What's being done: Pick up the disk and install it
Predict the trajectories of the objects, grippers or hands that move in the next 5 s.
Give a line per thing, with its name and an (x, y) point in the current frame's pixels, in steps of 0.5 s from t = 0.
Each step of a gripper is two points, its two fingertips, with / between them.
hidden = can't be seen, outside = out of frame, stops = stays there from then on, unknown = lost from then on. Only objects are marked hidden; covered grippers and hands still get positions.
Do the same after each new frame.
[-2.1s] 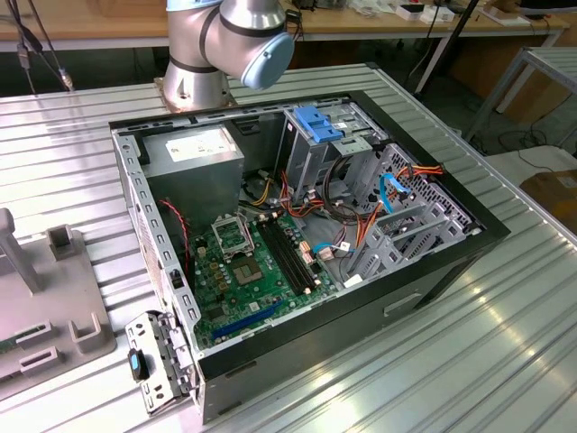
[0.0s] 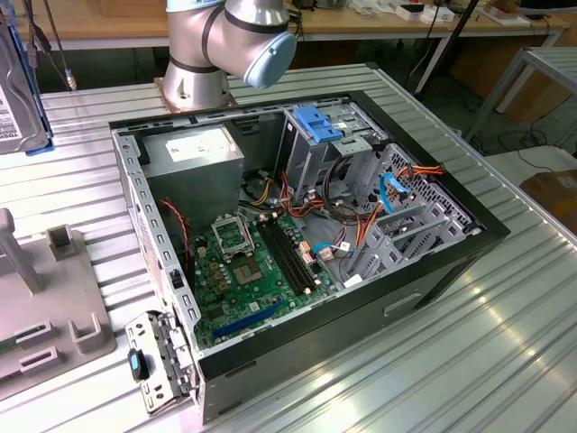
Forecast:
hard disk in blue caddy: (13, 87) (18, 84) (25, 82) (32, 81) (38, 80) (45, 78) (51, 78) (58, 77) (66, 76) (73, 75) (88, 74)
gripper: outside outside outside outside outside outside (2, 31)/(7, 47) (17, 30)/(22, 46) (27, 30)/(33, 45) (39, 29)/(45, 45) (55, 29)/(62, 44)

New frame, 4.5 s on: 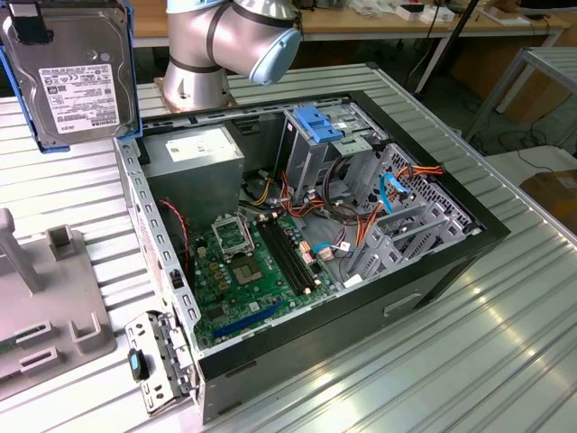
hard disk in blue caddy: (73, 75) (88, 74) (110, 72) (139, 70) (152, 69) (166, 68) (182, 66) (195, 65) (200, 66) (203, 68) (206, 71)
gripper: (39, 29)/(45, 45) (55, 29)/(62, 44) (95, 27)/(103, 41) (113, 26)/(122, 40) (130, 26)/(139, 39) (144, 25)/(154, 39) (157, 25)/(167, 38) (172, 24)/(181, 37) (179, 24)/(189, 37) (181, 27)/(191, 40) (183, 30)/(193, 44)

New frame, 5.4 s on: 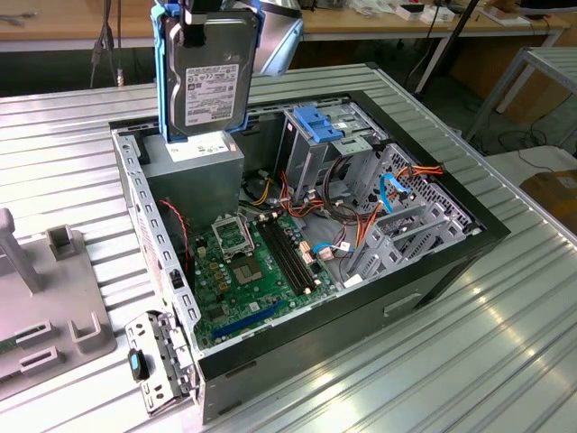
hard disk in blue caddy: (208, 73) (211, 76) (213, 78) (218, 78) (226, 78) (235, 82) (241, 86) (245, 91) (248, 95) (252, 100) (254, 104)
gripper: (185, 32)/(196, 46) (188, 36)/(198, 49) (190, 38)/(201, 52) (192, 38)/(203, 51) (207, 37)/(218, 50) (214, 40)/(226, 53) (221, 48)/(233, 62) (225, 52)/(237, 67) (228, 56)/(240, 71) (231, 60)/(243, 75) (233, 62)/(245, 78)

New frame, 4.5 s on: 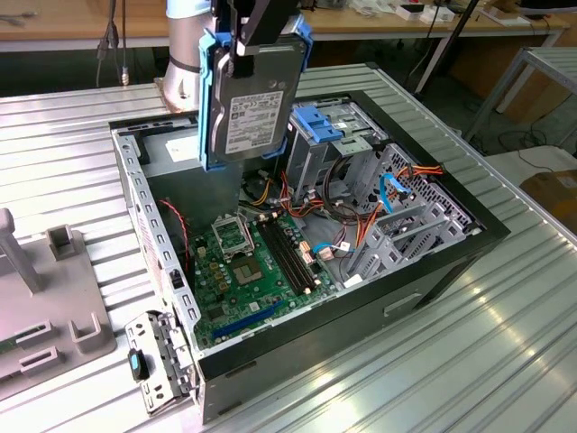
hard disk in blue caddy: (252, 100) (254, 104) (257, 107) (260, 111) (263, 115) (266, 119) (271, 127) (277, 134) (285, 144) stops
gripper: (231, 60)/(243, 75) (233, 62)/(245, 78) (235, 66)/(248, 81) (238, 69)/(252, 85) (241, 73)/(254, 89) (244, 77)/(258, 93) (248, 82)/(262, 99) (259, 95)/(274, 114) (265, 102)/(280, 120) stops

